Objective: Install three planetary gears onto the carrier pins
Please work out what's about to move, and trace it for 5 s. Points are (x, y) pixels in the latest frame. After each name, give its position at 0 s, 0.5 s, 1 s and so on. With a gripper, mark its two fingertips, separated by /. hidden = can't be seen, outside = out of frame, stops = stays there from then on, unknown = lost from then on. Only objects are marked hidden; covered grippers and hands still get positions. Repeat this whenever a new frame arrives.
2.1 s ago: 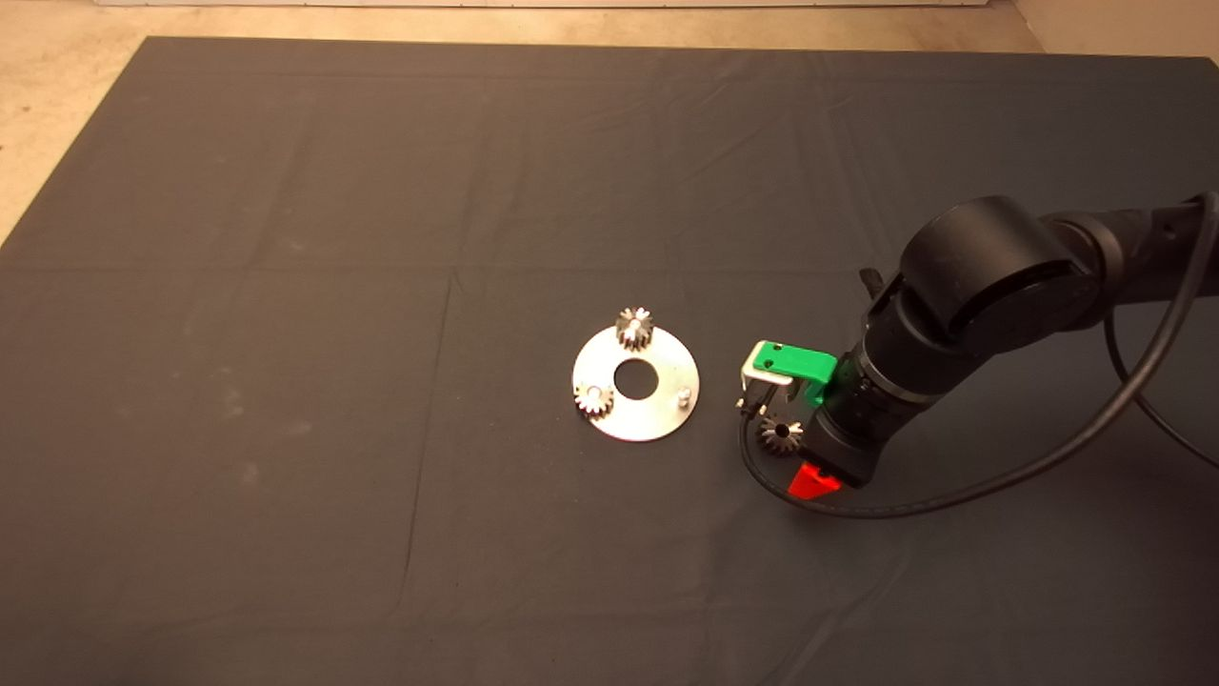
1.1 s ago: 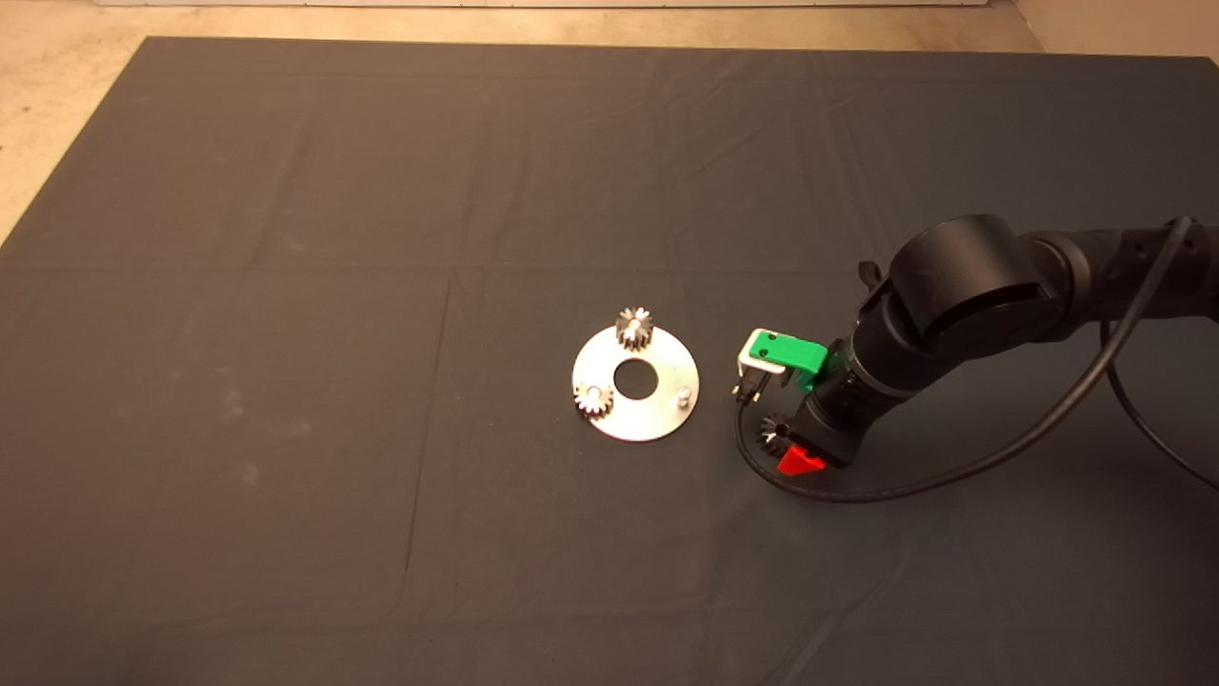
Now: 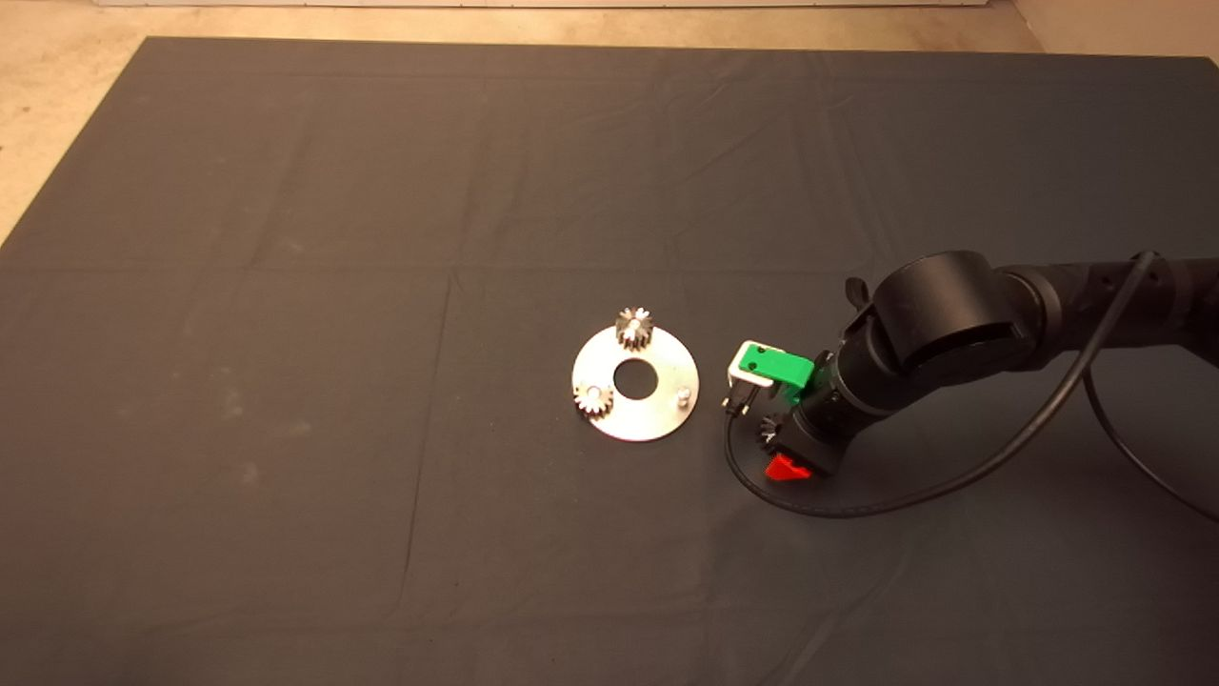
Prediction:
small steel gear: (781, 433) (781, 433) (781, 433) (779, 433) (777, 433) (777, 433) (777, 433) (777, 433) (771, 429) (744, 411) (714, 390)
robot's right gripper: (774, 466)/(802, 412) (774, 463)/(799, 414) (776, 460)/(797, 418) (779, 456)/(796, 422) (781, 452)/(795, 425) (782, 456)/(795, 431) (782, 455)/(794, 432) (783, 453)/(794, 434) (782, 454)/(792, 436) (754, 406)/(766, 387) (723, 410)/(735, 390)

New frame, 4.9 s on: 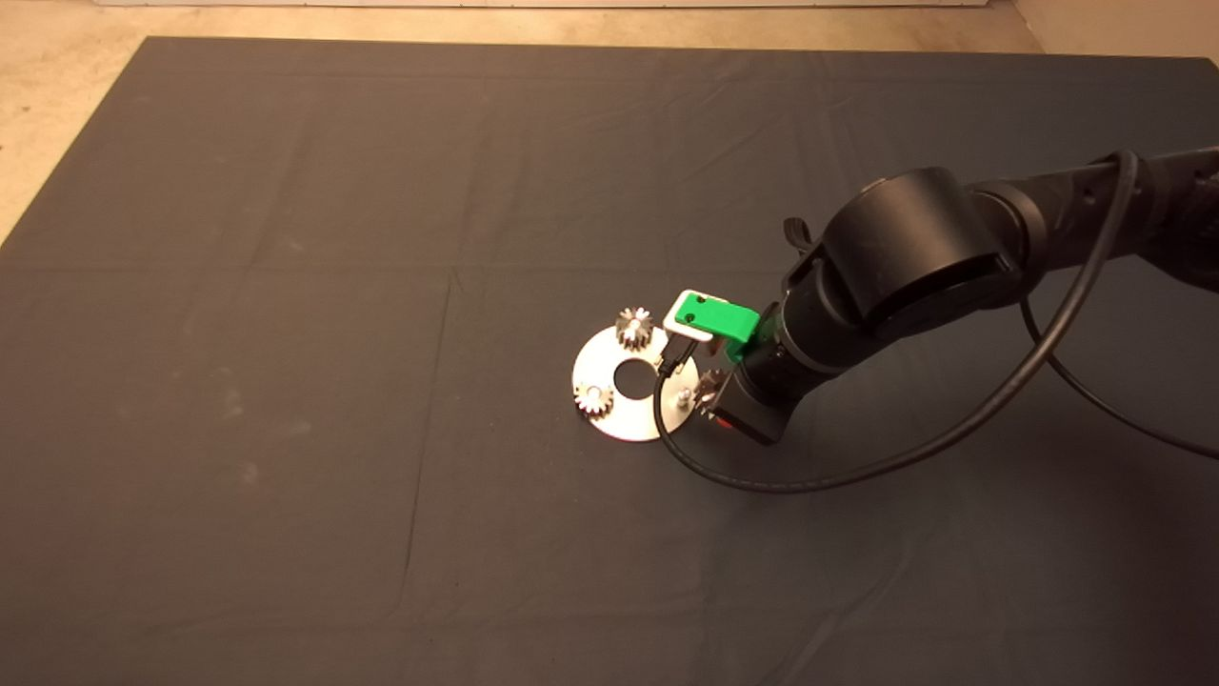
small steel gear: (716, 391) (708, 388) (700, 385) (694, 384) (695, 390) (693, 386) (690, 380) stops
robot's right gripper: (727, 412)/(738, 391) (711, 407)/(723, 387) (702, 399)/(715, 379) (702, 405)/(715, 386) (702, 409)/(714, 391) (700, 401)/(713, 383) (699, 396)/(711, 379) stops

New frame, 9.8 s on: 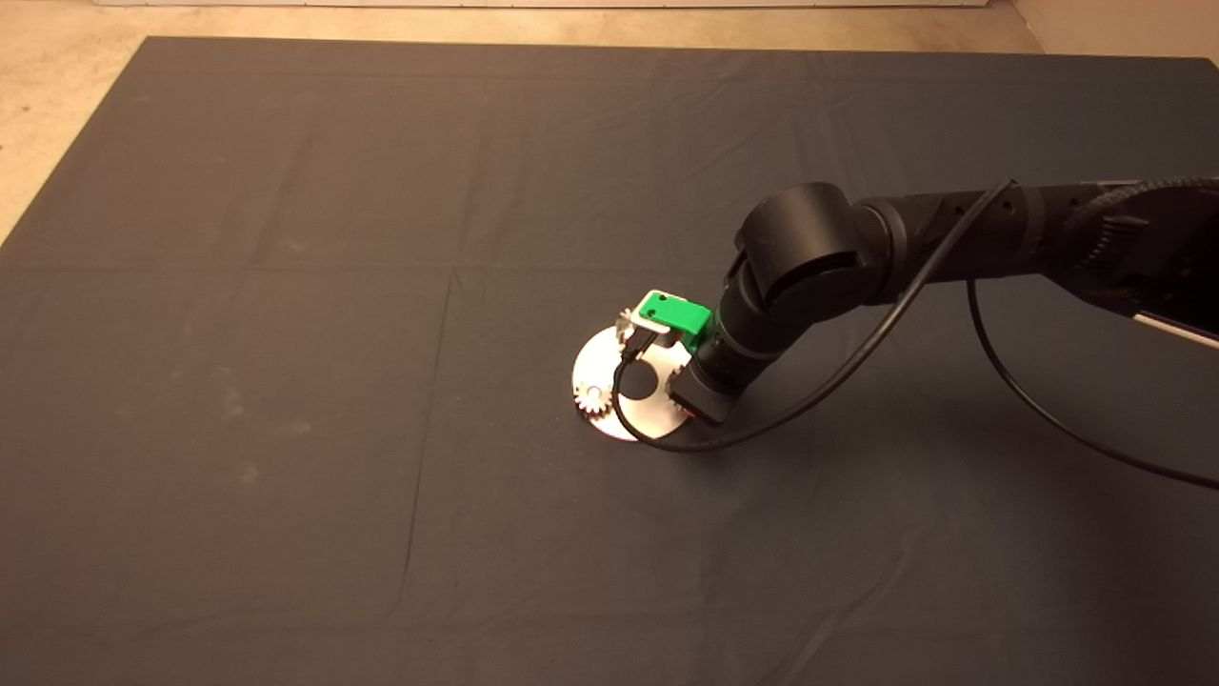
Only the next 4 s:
robot's right gripper: (691, 402)/(703, 384) (689, 401)/(702, 383) (689, 400)/(701, 383) (683, 414)/(695, 397) (681, 413)/(694, 396) (681, 413)/(694, 395) (679, 413)/(695, 391) (706, 382)/(729, 351) (845, 422)/(887, 393)

